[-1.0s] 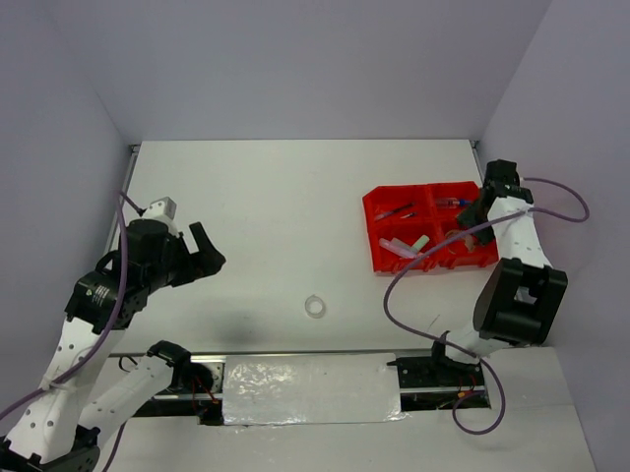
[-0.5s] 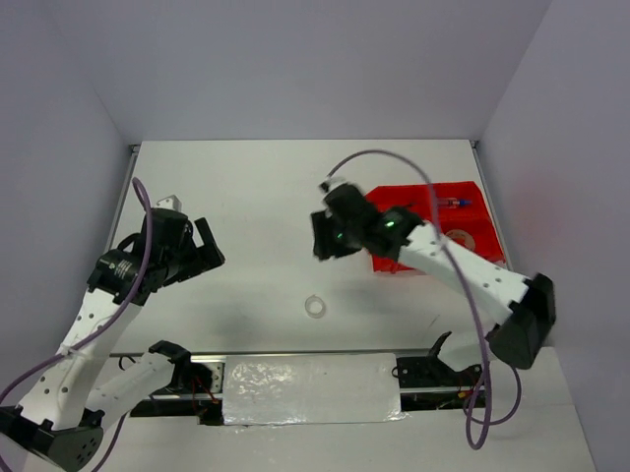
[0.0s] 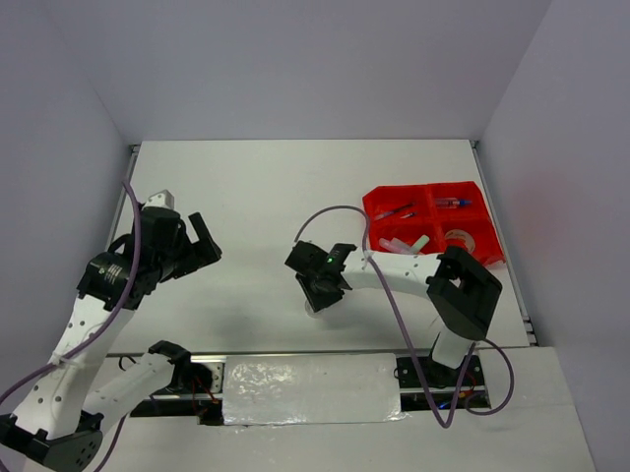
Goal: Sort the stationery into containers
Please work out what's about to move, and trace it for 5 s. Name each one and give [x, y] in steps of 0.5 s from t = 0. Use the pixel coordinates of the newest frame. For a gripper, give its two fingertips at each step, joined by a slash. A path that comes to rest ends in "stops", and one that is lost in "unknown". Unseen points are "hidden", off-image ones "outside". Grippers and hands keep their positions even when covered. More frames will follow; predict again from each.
small clear tape roll: [315, 306] [310, 287] [302, 260] [423, 230] [462, 225] [459, 233] [456, 247] stops
robot's left gripper: [185, 264]/[220, 249] [186, 266]/[220, 252] [186, 267]/[221, 253] [184, 269]/[218, 255] [185, 272]/[220, 260] [184, 276]/[220, 264] [187, 270]/[223, 261] [179, 226]/[218, 215] [137, 225]/[178, 209] [125, 257]/[166, 240] [124, 261]/[165, 242]
robot's right gripper: [317, 308]/[326, 304] [315, 306]/[320, 304] [310, 268]/[311, 268] [448, 215]/[448, 215] [473, 231]/[473, 231] [468, 238]/[471, 240] [460, 236]/[474, 244] [421, 194]/[451, 198] [468, 250]/[514, 251] [493, 279]/[541, 282] [469, 267]/[513, 272]

